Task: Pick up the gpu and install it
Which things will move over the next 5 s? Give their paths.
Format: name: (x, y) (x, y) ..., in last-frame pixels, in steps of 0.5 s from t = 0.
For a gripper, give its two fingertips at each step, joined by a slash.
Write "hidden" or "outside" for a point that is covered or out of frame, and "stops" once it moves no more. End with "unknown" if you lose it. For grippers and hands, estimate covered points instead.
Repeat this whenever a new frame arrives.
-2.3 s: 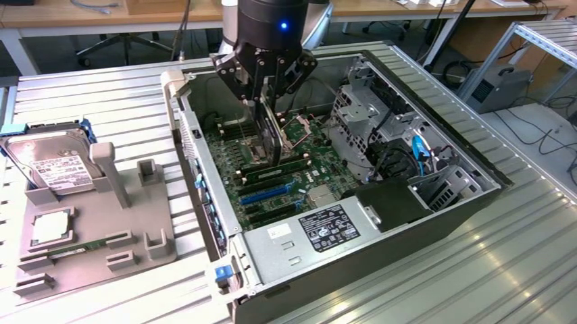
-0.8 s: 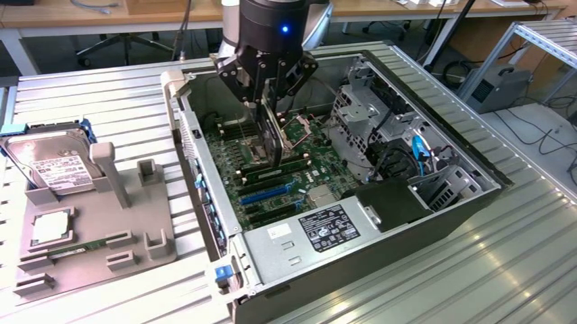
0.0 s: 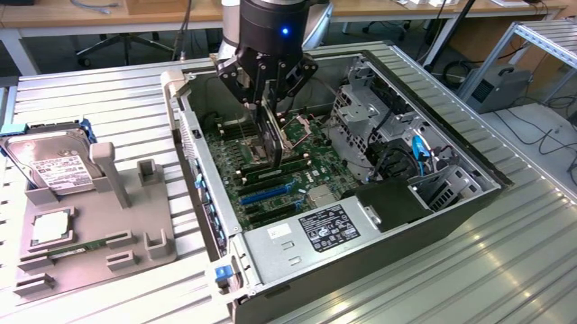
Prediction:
black graphics card: (269, 132) (269, 133) (271, 134) (273, 134) (277, 134) (279, 134) (282, 134) (283, 134) (285, 134) stops
gripper: (269, 117)/(258, 119) (269, 118)/(258, 120) (271, 118)/(261, 120) (274, 118)/(263, 120) (276, 118)/(266, 120) (278, 119)/(268, 120) (281, 119)/(270, 120) (282, 119)/(272, 120) (285, 119)/(274, 121) stops

